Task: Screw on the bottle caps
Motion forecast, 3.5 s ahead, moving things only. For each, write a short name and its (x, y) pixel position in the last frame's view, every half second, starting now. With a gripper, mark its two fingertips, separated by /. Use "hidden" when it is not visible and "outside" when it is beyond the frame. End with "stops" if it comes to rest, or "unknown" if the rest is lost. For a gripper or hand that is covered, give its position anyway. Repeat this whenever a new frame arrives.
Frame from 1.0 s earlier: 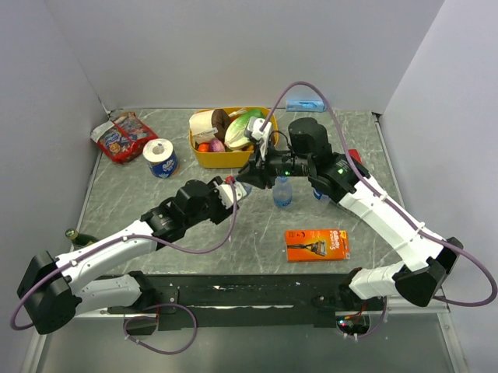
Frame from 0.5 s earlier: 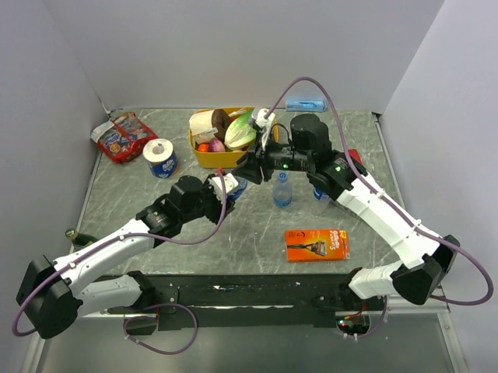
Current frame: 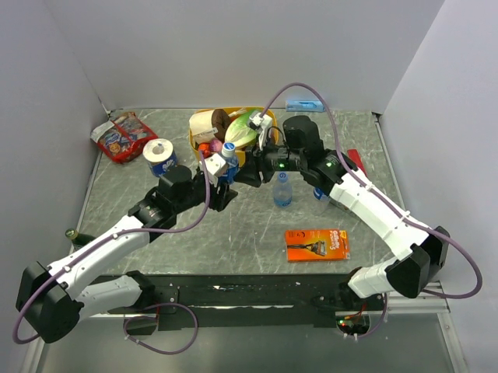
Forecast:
blue-labelled water bottle: (228, 168) (229, 171) (231, 174) (233, 177) (239, 189) (237, 189) stops
robot's left gripper: (226, 182)/(237, 193) (229, 185)/(239, 196) (233, 189)/(242, 201) (212, 189)/(230, 207) (181, 187)/(203, 201) stops
robot's right gripper: (234, 177)/(240, 169) (235, 163)/(244, 150) (225, 159)/(230, 149) (228, 160)/(230, 153) (233, 179)/(235, 172) (231, 177)/(233, 170) (229, 186)/(232, 175) (227, 192)/(235, 169)

